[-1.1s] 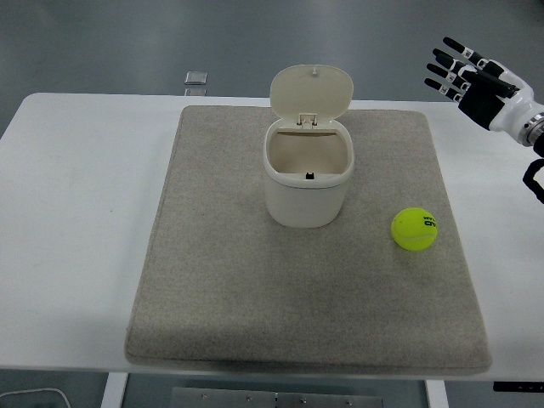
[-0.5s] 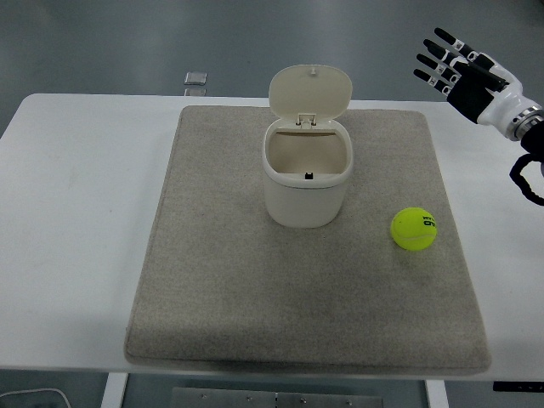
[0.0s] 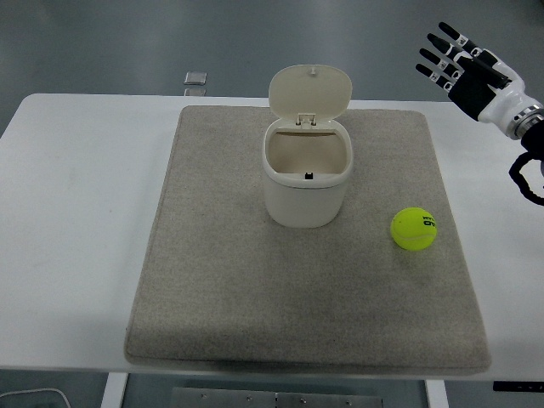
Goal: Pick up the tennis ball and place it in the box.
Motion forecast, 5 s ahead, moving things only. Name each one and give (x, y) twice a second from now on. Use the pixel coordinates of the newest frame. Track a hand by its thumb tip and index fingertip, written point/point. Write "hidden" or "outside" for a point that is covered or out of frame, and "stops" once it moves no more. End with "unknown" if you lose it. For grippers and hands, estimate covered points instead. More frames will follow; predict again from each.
yellow tennis ball: (414, 229) (414, 229) (414, 229) (414, 229) (414, 229) (414, 229) (414, 229) (414, 229) (413, 224) (413, 196) (374, 159)
black and white robot hand: (458, 59)/(439, 24) (434, 62)/(423, 28) (404, 60)/(413, 29) (417, 95)/(416, 43) (422, 182)/(399, 122) (436, 231)/(398, 176) (421, 248)/(383, 196) (420, 252)/(384, 202) (418, 247)/(388, 211) (417, 220)/(388, 182) (379, 186)/(346, 143)

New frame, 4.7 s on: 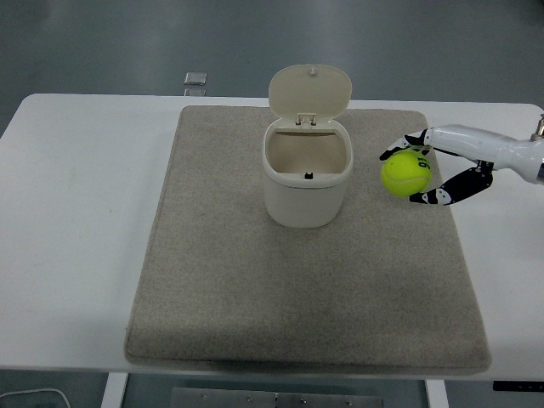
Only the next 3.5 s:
yellow tennis ball: (406, 173) (357, 150) (327, 140) (324, 135) (315, 156) (311, 167) stops
black and white robot hand: (409, 199)/(380, 158) (362, 178)/(327, 135) (332, 168)/(297, 124) (328, 162)/(297, 119) (333, 169)/(297, 118) (362, 155)/(332, 96) (396, 131)/(384, 73) (407, 104)/(412, 60)

